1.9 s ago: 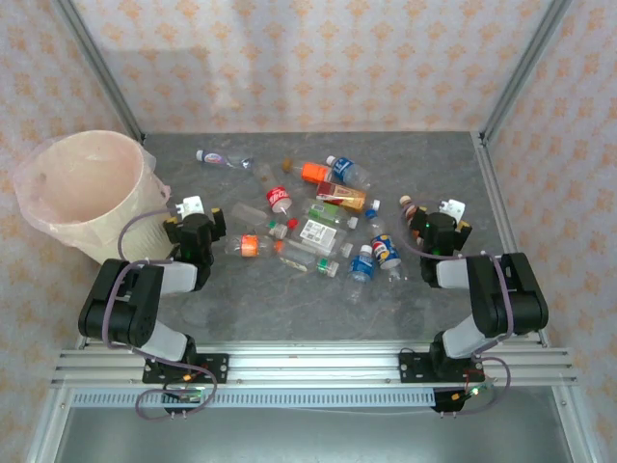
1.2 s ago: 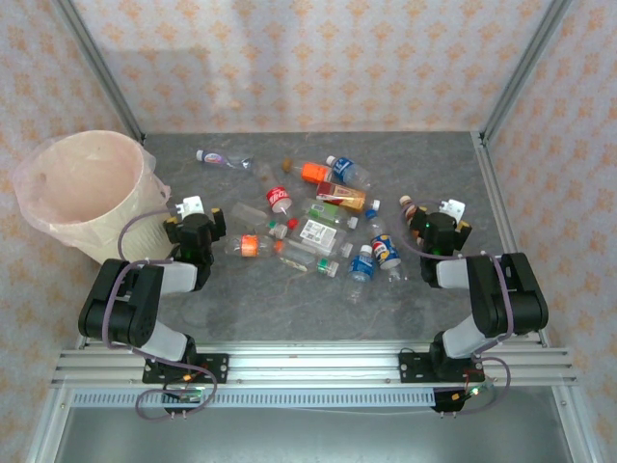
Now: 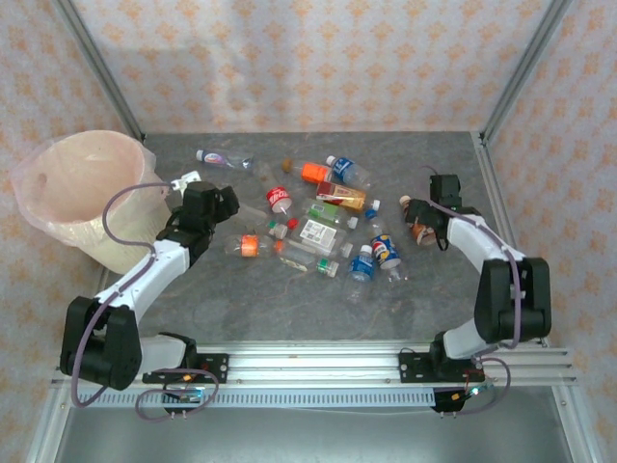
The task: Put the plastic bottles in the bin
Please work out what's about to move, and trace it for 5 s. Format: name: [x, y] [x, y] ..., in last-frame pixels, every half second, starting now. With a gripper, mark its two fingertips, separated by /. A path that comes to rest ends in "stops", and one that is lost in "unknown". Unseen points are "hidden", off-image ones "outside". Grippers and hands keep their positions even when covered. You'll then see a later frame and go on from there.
small brown-label bottle: [417, 222] [417, 222] [429, 201] [362, 178] [332, 181] [326, 182] [183, 154] hidden [116, 176] hidden hidden
robot's left gripper: [192, 207]/[225, 194] [209, 202]/[238, 186] [235, 194]/[262, 181] [302, 167]/[324, 161] [319, 155]/[337, 150] [318, 156]/[327, 154] [143, 116]/[157, 109] outside [73, 164]/[81, 151] [71, 177]/[95, 142] [114, 144]/[143, 114]
robot's right gripper: [417, 212]/[451, 219] [407, 234]/[434, 232] [421, 219]/[436, 219] [357, 190]/[369, 188] [325, 204]/[334, 200] [320, 204]/[340, 197] [365, 173]/[400, 173] [380, 170]/[416, 176] [380, 171]/[416, 178] [389, 176]/[423, 188] [391, 210]/[425, 223]

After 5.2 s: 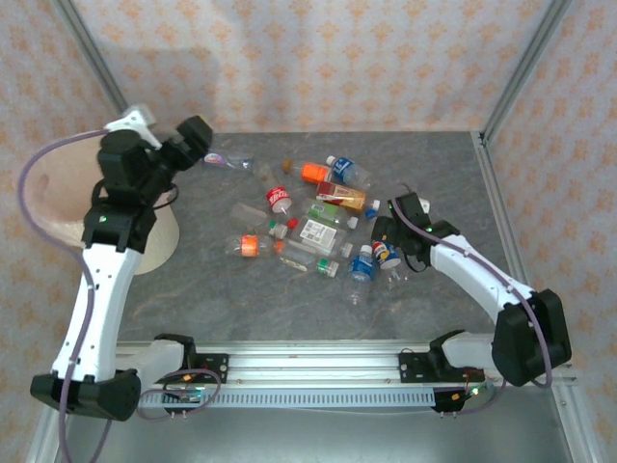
Pepsi bottle with blue cap: [385, 249] [385, 249] [393, 246] [405, 220] [349, 191] [318, 188] [307, 192] [292, 194] [239, 186] [130, 164] [68, 178]
robot's left gripper: [172, 142]/[200, 122] [254, 170]/[282, 163] [257, 182]/[287, 174] [262, 181]/[291, 173] [284, 180]/[308, 171] [282, 150]/[306, 143] [287, 149]/[299, 146] [283, 147]/[293, 144] [214, 128]/[227, 124] [37, 103]/[56, 91] outside/[4, 130]
robot's right gripper: [383, 230]/[417, 240] [382, 256]/[412, 264] [385, 261]/[408, 269] [392, 239]/[410, 245] [339, 217]/[352, 218] [303, 220]/[315, 216] [298, 224]/[309, 219] [295, 222]/[314, 213] [348, 182]/[383, 186] [359, 182]/[393, 191] [356, 178]/[390, 187]

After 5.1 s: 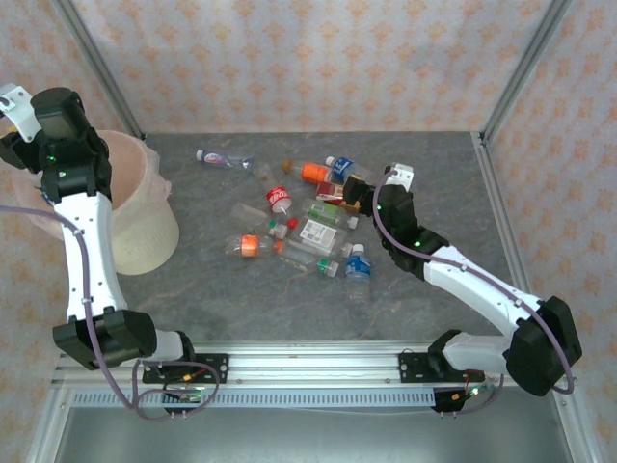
Pepsi bottle with blue cap: [56, 180] [55, 205] hidden hidden [117, 209] stops
blue-label water bottle with white cap: [358, 275] [358, 275] [358, 275] [358, 275] [358, 275] [361, 267] [366, 253] [354, 240] [330, 228] [306, 217] [271, 206]
robot's left gripper: outside/[9, 134] [6, 173]/[21, 162] [9, 165]/[44, 136] [123, 135]/[158, 109] [219, 157]/[249, 141] [229, 162]/[258, 147] [235, 171]/[264, 157] [256, 191]/[282, 179] [279, 183]/[302, 177] [291, 182]/[299, 181] [288, 182]/[297, 181]
robot's right gripper: [356, 178]/[390, 186] [355, 177]/[390, 186] [356, 179]/[391, 188] [358, 209]/[393, 217] [350, 269]/[383, 273] [349, 287]/[379, 290] [366, 274]/[385, 276] [340, 234]/[358, 233] [296, 228]/[310, 222] [291, 231]/[304, 224] [287, 232]/[305, 222]

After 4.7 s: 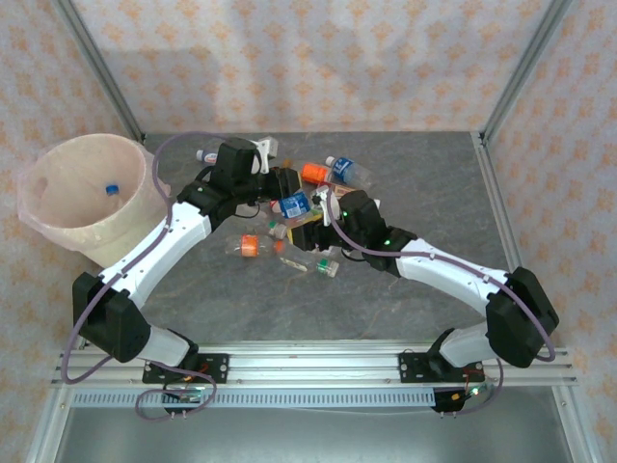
blue-label water bottle with white cap: [296, 212] [254, 202] [196, 185] [101, 151] hidden hidden hidden hidden hidden hidden hidden
clear bottle with green neck band: [258, 220] [258, 220] [258, 220] [258, 220] [258, 220] [258, 220] [258, 220] [258, 220] [258, 220] [258, 220] [252, 208]
robot's left gripper: [290, 182]/[299, 180] [271, 181]/[281, 180] [164, 152]/[177, 147] [34, 132]/[49, 120] [38, 140]/[50, 130] [69, 169]/[79, 161] [64, 177]/[100, 151] [139, 138]/[182, 117] [228, 185]/[257, 163] [238, 218]/[259, 196] [242, 226]/[257, 207]
robot's right gripper: [291, 231]/[304, 224] [285, 228]/[310, 214] [328, 183]/[363, 185] [333, 180]/[368, 186] [334, 183]/[369, 188] [334, 182]/[369, 188] [334, 182]/[369, 188] [345, 186]/[380, 192] [359, 186]/[394, 195] [365, 189]/[400, 198] [366, 191]/[402, 199]

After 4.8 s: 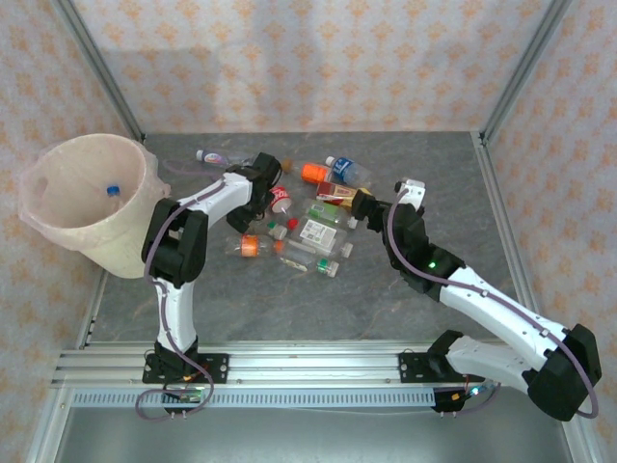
clear bottle with green neck band: [258, 220] [242, 191] [225, 162] [202, 145] hidden hidden hidden hidden hidden hidden hidden
robot's left gripper: [241, 224]/[258, 203] [244, 220]/[254, 207] [230, 162]/[247, 151] [99, 129]/[120, 112] [28, 174]/[36, 148] [60, 177]/[65, 155] [78, 180]/[85, 158] [84, 187]/[99, 150] [113, 156]/[139, 123] [217, 186]/[249, 166] [227, 234]/[254, 210]
robot's right gripper: [365, 191]/[401, 199] [369, 190]/[405, 199] [365, 191]/[400, 198] [362, 187]/[397, 194] [360, 188]/[394, 195] [358, 188]/[392, 195] [358, 188]/[392, 195] [358, 188]/[392, 196] [346, 208]/[380, 213] stops

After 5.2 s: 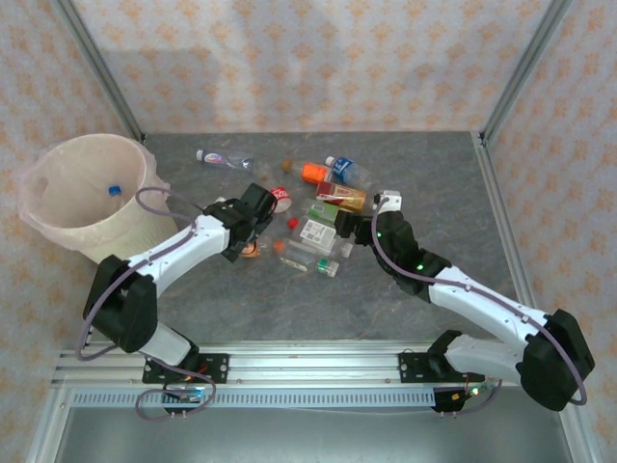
clear bottle with orange label and cap: [253, 246] [252, 245] [250, 242] [233, 196] [174, 153] hidden hidden hidden hidden hidden [104, 224]
robot's left gripper: [233, 246]/[256, 220] [240, 255]/[258, 228] [242, 249]/[257, 232] [221, 190]/[239, 179] [164, 149]/[185, 138] [48, 157]/[69, 139] [47, 201]/[62, 183] [52, 228]/[71, 199] [67, 212]/[95, 177] [176, 181]/[207, 158] [195, 193]/[225, 174]
robot's right gripper: [344, 211]/[377, 213] [344, 210]/[377, 212] [344, 210]/[377, 212] [342, 208]/[374, 210] [338, 209]/[370, 210] [330, 207]/[362, 206] [326, 204]/[358, 203] [324, 203]/[356, 201] [316, 233]/[346, 222] [308, 272]/[331, 253] [311, 276]/[327, 258]

